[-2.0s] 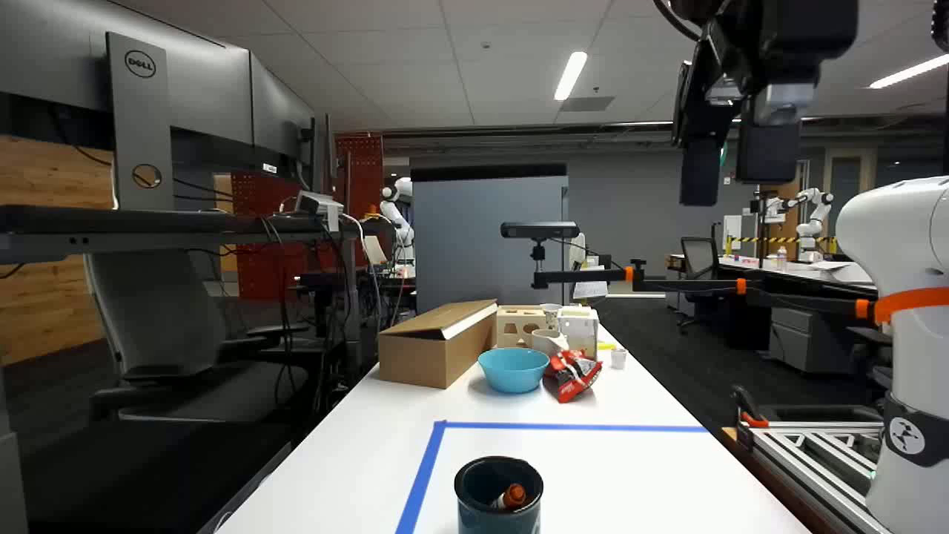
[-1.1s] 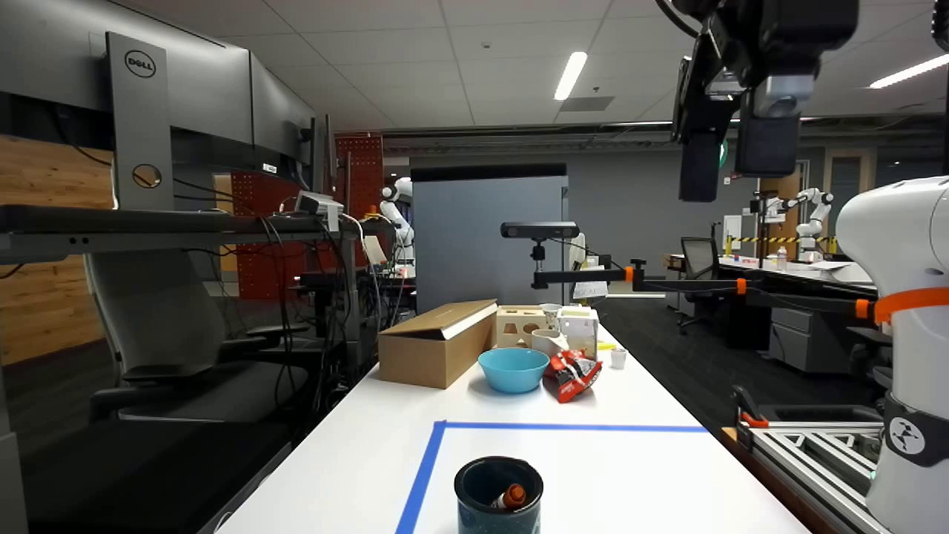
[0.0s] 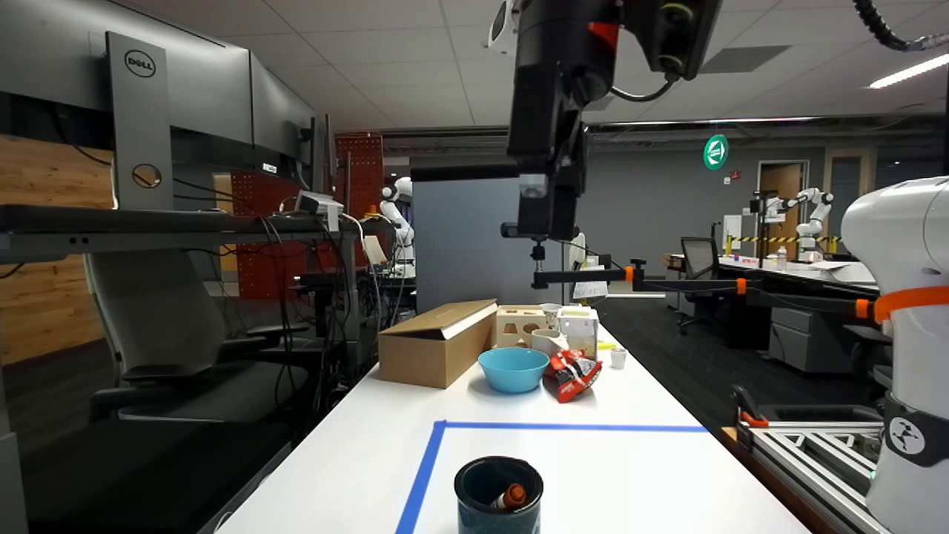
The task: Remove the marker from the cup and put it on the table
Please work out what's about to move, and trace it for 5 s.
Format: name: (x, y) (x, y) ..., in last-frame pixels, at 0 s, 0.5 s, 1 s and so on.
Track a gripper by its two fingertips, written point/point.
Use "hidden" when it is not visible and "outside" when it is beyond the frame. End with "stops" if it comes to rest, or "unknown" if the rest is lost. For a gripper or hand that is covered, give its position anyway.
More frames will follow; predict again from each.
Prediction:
gripper: (558, 240)/(533, 237) (546, 270)/(495, 273) (555, 305)/(496, 316) (562, 336)/(501, 348) (549, 353)/(484, 358) (551, 382)/(485, 387) (551, 409)/(484, 416) (551, 433)/(485, 444) (553, 455)/(485, 469) (547, 482)/(475, 499) (521, 502)/(480, 513)

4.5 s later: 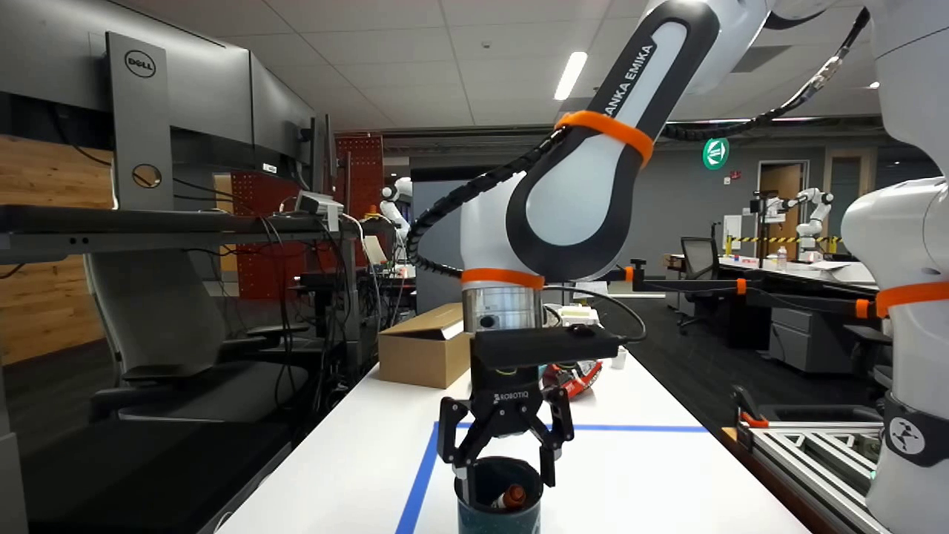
marker with orange cap: (503, 503) (493, 500) (484, 497) (466, 470) (442, 429) (457, 392) (487, 443) (510, 495) hidden hidden hidden
dark teal cup: (498, 501) (493, 501) (488, 501) (477, 500) (463, 498) stops
gripper: (546, 483)/(475, 501) (519, 503)/(480, 512) (496, 502)/(481, 506) (487, 491)/(471, 494) (465, 425)/(449, 427) (493, 376)/(477, 377) (536, 422)/(523, 430) (555, 476)/(548, 488) outside outside outside

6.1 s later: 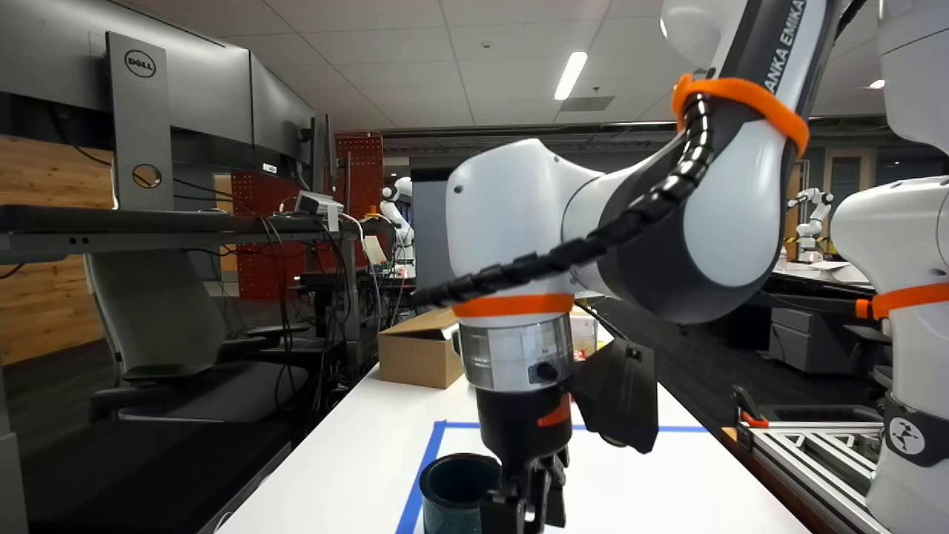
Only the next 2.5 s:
gripper: (553, 525)/outside (524, 396)/(482, 440) (528, 411)/(489, 461) stops

